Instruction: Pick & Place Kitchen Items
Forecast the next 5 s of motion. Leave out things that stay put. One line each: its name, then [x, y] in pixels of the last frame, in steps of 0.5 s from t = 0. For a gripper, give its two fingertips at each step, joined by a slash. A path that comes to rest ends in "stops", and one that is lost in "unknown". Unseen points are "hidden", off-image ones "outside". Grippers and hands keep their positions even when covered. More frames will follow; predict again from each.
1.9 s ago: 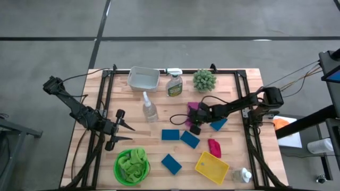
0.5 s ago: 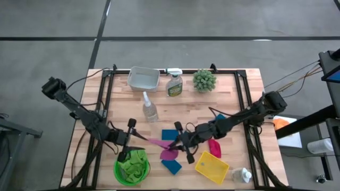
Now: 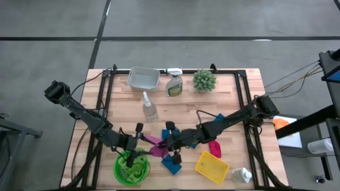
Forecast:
purple cloth: [158, 147] [155, 145] [153, 144] [145, 145] [134, 152] [130, 157] [131, 159] [130, 159] [130, 159] [130, 162] [129, 164]
robot's left gripper: [156, 145]/[153, 153] [156, 143]/[154, 151] [155, 143]/[155, 144] [149, 147]/[149, 147] [131, 159]/[131, 159] [129, 167]/[129, 167] [132, 167]/[132, 168] [131, 162]/[126, 170] [133, 156]/[128, 165] [132, 163]/[132, 164] [131, 167]/[130, 167]
robot's right gripper: [156, 145]/[156, 145] [154, 145]/[154, 145] [154, 145]/[154, 145] [152, 148]/[152, 148] [170, 152]/[170, 152] [177, 147]/[177, 147] stops

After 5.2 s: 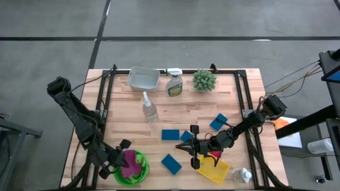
pink-red cloth: [215, 148] [215, 148] [215, 148] [215, 148] [215, 148] [215, 148] [215, 148] [214, 147] [212, 143] [190, 124] [168, 134]
robot's left gripper: [130, 166]/[129, 167] [134, 166]/[134, 166] [145, 131]/[145, 132] [140, 118]/[140, 119] [141, 117]/[141, 118] [141, 117]/[140, 118] [141, 117]/[140, 118] [141, 117]/[140, 118] [141, 117]/[140, 118] [138, 116]/[137, 117] [137, 127]/[136, 129]
robot's right gripper: [176, 146]/[176, 146] [182, 147]/[182, 147] [192, 137]/[192, 137] [194, 115]/[194, 115] [195, 121]/[195, 116] [208, 141]/[208, 134] [212, 148]/[213, 140] [213, 145]/[214, 141] [209, 138]/[209, 138] [191, 121]/[191, 121] [167, 130]/[167, 130]

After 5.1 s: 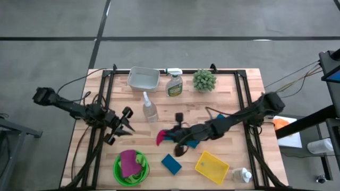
pink-red cloth: [161, 137] [152, 143] [151, 139] [150, 139] [144, 145] [134, 156] [125, 167] [133, 167] stops
robot's left gripper: [135, 133]/[132, 136] [143, 135]/[139, 147] [154, 133]/[151, 148] [154, 137]/[154, 142] [151, 143]/[150, 143] [129, 163]/[129, 163] [129, 167]/[129, 168] [131, 164]/[126, 173] [134, 153]/[130, 164] [133, 134]/[131, 145] [133, 131]/[131, 141]
robot's right gripper: [161, 133]/[161, 133] [151, 139]/[151, 139] [151, 134]/[151, 134] [151, 135]/[151, 135] [149, 146]/[149, 146] [168, 153]/[168, 153] [180, 149]/[180, 149] [179, 146]/[179, 146] [178, 144]/[178, 144] [176, 137]/[176, 133] [178, 137]/[180, 123]

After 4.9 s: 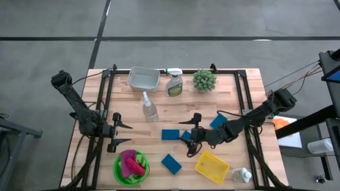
blue sponge: [190, 140] [190, 140] [190, 140] [190, 140] hidden [188, 140] [202, 152] hidden hidden hidden [211, 167]
robot's right gripper: [177, 136]/[179, 123] [180, 137]/[182, 124] [185, 139]/[188, 128] [190, 143]/[192, 132] [190, 146]/[191, 136] [191, 141]/[191, 140] [205, 153]/[205, 153] [218, 167]/[218, 167] [217, 168]/[217, 168] [213, 170]/[214, 166] [210, 165]/[213, 154]

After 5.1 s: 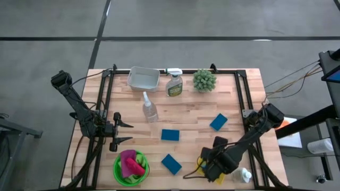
blue sponge: [171, 135] [171, 135] [171, 135] [171, 135] [170, 135] [167, 145] [162, 157] [186, 155] [205, 158] [213, 162] [214, 162]
robot's right gripper: [211, 160]/[214, 149] [205, 148]/[208, 138] [181, 144]/[182, 134] [175, 142]/[175, 132] [175, 139]/[175, 138] [173, 145]/[173, 145] [170, 158]/[170, 158] [193, 155]/[193, 155] [216, 162]/[216, 162] [220, 166]/[220, 166] [218, 164]/[218, 164]

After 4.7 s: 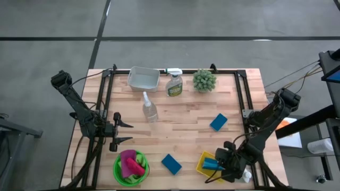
robot's right gripper: [219, 165]/[219, 165] [217, 163]/[217, 163] [217, 164]/[218, 161] [212, 163]/[214, 152] [206, 140]/[209, 132] [211, 126]/[211, 126] [218, 123]/[218, 123] [212, 126]/[212, 126] [200, 127]/[200, 127] [194, 128]/[195, 127] [199, 134]/[202, 126]

